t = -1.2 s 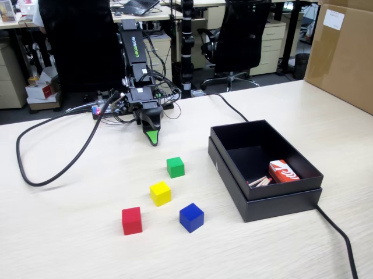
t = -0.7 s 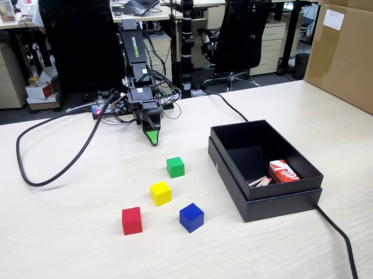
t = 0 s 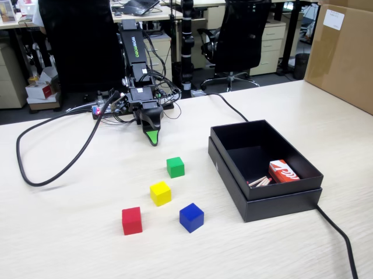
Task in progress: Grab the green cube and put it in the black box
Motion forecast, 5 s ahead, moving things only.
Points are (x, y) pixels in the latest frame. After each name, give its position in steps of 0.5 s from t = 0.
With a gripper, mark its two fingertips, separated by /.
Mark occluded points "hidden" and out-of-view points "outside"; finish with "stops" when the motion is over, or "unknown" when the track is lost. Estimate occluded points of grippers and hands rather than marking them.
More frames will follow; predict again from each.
green cube: (175, 167) (175, 167) (175, 167) (175, 167) (175, 167) (175, 167) (175, 167) (174, 165) (172, 162) (183, 117) (209, 126)
black robot gripper: (155, 145)/(157, 130) (155, 145)/(157, 130) (155, 145)/(157, 130) (157, 145)/(159, 130) (156, 135)/(161, 133) (164, 143)/(172, 148) (169, 158)/(176, 169) (171, 163)/(175, 176) (170, 162)/(171, 173) (179, 122)/(184, 128) (205, 133)/(211, 137)

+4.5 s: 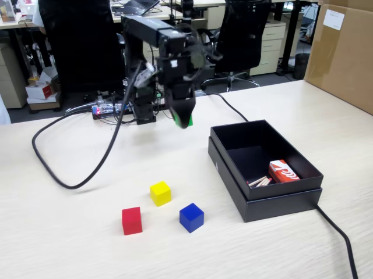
green cube: (183, 117) (209, 126) (235, 136) (240, 146) (238, 155) stops
black robot gripper: (179, 122)/(184, 128) (205, 133)/(211, 137) (231, 145)/(238, 146) (233, 151)/(244, 155) (230, 155)/(245, 163) (217, 115)/(239, 106) (171, 128)/(178, 118) (165, 134)/(171, 122) (160, 139)/(163, 126) (154, 145)/(155, 130) (154, 145)/(155, 130)

